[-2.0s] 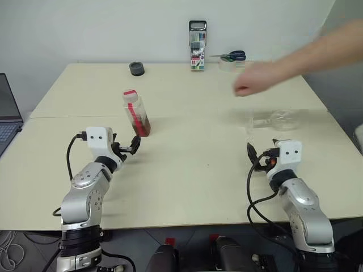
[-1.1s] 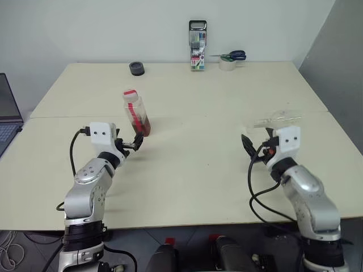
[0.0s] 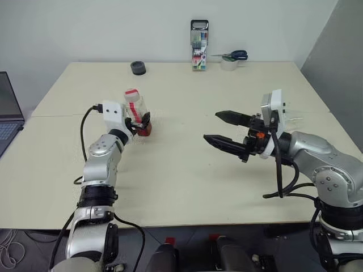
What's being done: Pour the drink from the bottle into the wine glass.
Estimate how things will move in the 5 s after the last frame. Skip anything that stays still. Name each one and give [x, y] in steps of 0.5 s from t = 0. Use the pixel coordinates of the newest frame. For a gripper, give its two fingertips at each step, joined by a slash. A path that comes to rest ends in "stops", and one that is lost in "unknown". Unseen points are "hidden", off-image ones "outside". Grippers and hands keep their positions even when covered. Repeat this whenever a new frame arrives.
clear drink bottle with red tape: [137, 114] [137, 114] [139, 113] [139, 113] [139, 113] [140, 113] [142, 113] [164, 121] [191, 130] [203, 134] [204, 135]
white bottle cap with red tape: [130, 95] [130, 95] [132, 94] [133, 94] [133, 94] [135, 94] [137, 94] [161, 100] [192, 108] [206, 112] [206, 113]
left gripper: [125, 110]/[150, 112] [130, 112]/[154, 113] [132, 113]/[148, 115] [132, 108]/[152, 110] [132, 104]/[156, 105] [133, 101]/[155, 101] [133, 100]/[150, 100] [162, 108]/[174, 112] [199, 118]/[204, 127] [214, 121]/[217, 132] [215, 123]/[219, 134]
right gripper: [203, 136]/[215, 114] [203, 134]/[216, 112] [204, 132]/[217, 111] [204, 129]/[217, 109] [204, 126]/[218, 107] [204, 126]/[218, 107] [204, 126]/[218, 107] [199, 123]/[215, 105] [193, 119]/[211, 104] [190, 116]/[208, 103] [195, 114]/[203, 104]

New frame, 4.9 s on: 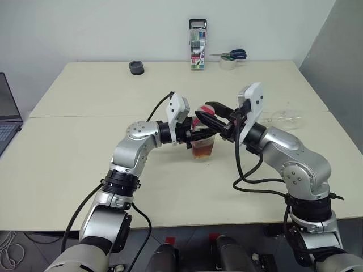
clear drink bottle with red tape: [204, 134] [204, 142] [207, 139] [208, 138] [207, 136] [208, 133] [210, 129] [212, 128] [215, 131] [212, 133] [216, 132]
white bottle cap with red tape: [206, 112] [205, 117] [208, 115] [209, 114] [209, 112] [210, 108] [211, 103] [214, 102] [218, 106] [215, 109] [218, 105]
left gripper: [214, 121]/[218, 131] [218, 130]/[222, 143] [220, 126]/[224, 138] [220, 125]/[224, 136] [220, 123]/[224, 135] [223, 120]/[227, 131] [225, 116]/[229, 128] [226, 115]/[231, 127] [229, 120]/[234, 132] [226, 122]/[231, 135] [230, 120]/[235, 132]
right gripper: [195, 112]/[205, 103] [197, 124]/[195, 108] [194, 126]/[206, 105] [194, 120]/[207, 103] [198, 115]/[208, 100] [209, 112]/[216, 92] [205, 116]/[218, 90] [198, 104]/[209, 88] [202, 106]/[210, 93] [205, 114]/[203, 97] [221, 121]/[227, 95]

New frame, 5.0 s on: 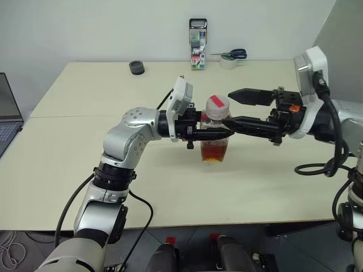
clear drink bottle with red tape: [216, 132] [215, 131] [213, 129] [213, 129] [213, 129] [213, 129] [212, 129] [212, 129] [200, 118] [162, 112] [124, 112]
white bottle cap with red tape: [218, 105] [218, 104] [216, 102] [216, 102] [216, 103] [233, 80] [262, 120] [261, 157] [260, 161] [262, 162] [264, 163]
left gripper: [230, 120]/[235, 132] [230, 119]/[235, 131] [228, 118]/[233, 130] [228, 118]/[233, 130] [228, 118]/[233, 130] [227, 118]/[233, 130] [227, 118]/[232, 130] [227, 118]/[232, 131] [212, 107]/[219, 117] [162, 100]/[175, 104] [115, 98]/[132, 97]
right gripper: [221, 121]/[227, 95] [206, 112]/[219, 88] [216, 114]/[229, 90] [203, 113]/[215, 88] [200, 108]/[208, 90] [218, 81]/[228, 71] [251, 117]/[265, 112] [246, 149]/[269, 145] [241, 137]/[263, 124] [220, 129]/[237, 110] [199, 121]/[211, 99]

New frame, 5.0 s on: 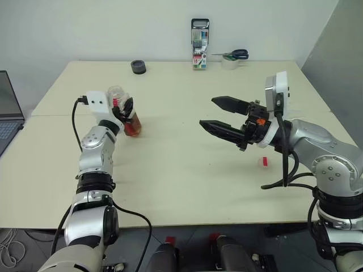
clear drink bottle with red tape: [124, 112] [117, 115] [116, 117] [121, 115] [112, 118] [111, 118] [109, 120] [109, 120] [111, 120] [103, 122] [103, 121]
white bottle cap with red tape: [264, 163] [264, 163] hidden [265, 164] [261, 161] [261, 161] [259, 160] hidden hidden [250, 159] [254, 160]
clear wine glass: [277, 121] [277, 121] [277, 121] [280, 122] [272, 120] [271, 120] [269, 118] [234, 107] [242, 120] [213, 114] [196, 114]
left gripper: [115, 98]/[132, 97] [108, 102]/[126, 101] [107, 129]/[132, 130] [142, 129]/[163, 142] [189, 138]/[199, 162] [191, 135]/[200, 160] [191, 134]/[199, 159] [192, 135]/[200, 160] [190, 135]/[198, 159] [174, 124]/[185, 147] [142, 130]/[160, 147]
right gripper: [199, 121]/[211, 99] [194, 119]/[208, 97] [201, 140]/[214, 120] [237, 137]/[255, 131] [260, 116]/[270, 129] [255, 107]/[262, 125] [254, 114]/[256, 121] [228, 120]/[234, 118] [231, 133]/[238, 131] [208, 127]/[214, 125] [192, 126]/[198, 124]

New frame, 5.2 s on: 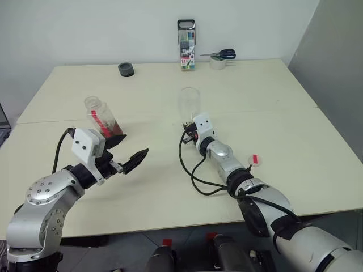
clear drink bottle with red tape: [104, 120] [104, 120] [112, 118] [114, 117] [114, 117] [114, 117] [115, 116] [131, 102] [162, 76] [168, 77] [173, 74]
white bottle cap with red tape: [255, 160] [255, 160] [260, 162] hidden hidden hidden hidden [263, 163] stops
clear wine glass: [190, 114] [191, 117] [197, 117] stops
left gripper: [127, 134]/[149, 148] [132, 136]/[152, 150] [119, 134]/[140, 145] [92, 127]/[117, 134] [96, 117]/[120, 121] [103, 116]/[126, 119] [109, 114]/[126, 116] [128, 100]/[142, 107] [164, 68]/[175, 84] [162, 64]/[170, 85] [159, 58]/[166, 79]
right gripper: [187, 126]/[192, 124] [177, 136]/[197, 125] [200, 144]/[216, 131] [200, 158]/[210, 131] [198, 151]/[211, 128] [199, 149]/[213, 126] [201, 147]/[215, 123] [201, 135]/[218, 114] [202, 117]/[222, 99] [202, 115]/[222, 97] [202, 113]/[223, 95]

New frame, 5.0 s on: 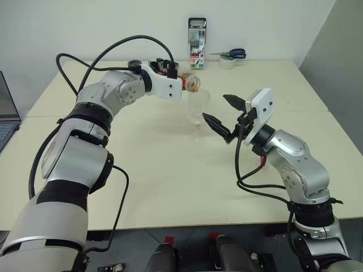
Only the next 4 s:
clear drink bottle with red tape: [173, 74] [174, 72] [173, 69] [172, 67] [172, 67] [164, 64] [125, 77] [105, 115] [105, 120]
left gripper: [159, 58]/[166, 79] [162, 57]/[163, 77] [163, 55]/[162, 74] [163, 53]/[161, 73] [162, 53]/[161, 73] [151, 52]/[160, 70] [120, 76]/[136, 81] [98, 113]/[116, 114] [98, 118]/[116, 119]
right gripper: [202, 113]/[223, 95] [203, 112]/[224, 95] [206, 109]/[227, 93] [206, 108]/[228, 92] [206, 108]/[228, 92] [205, 115]/[225, 97] [201, 144]/[216, 120] [199, 159]/[211, 133] [199, 156]/[212, 131]

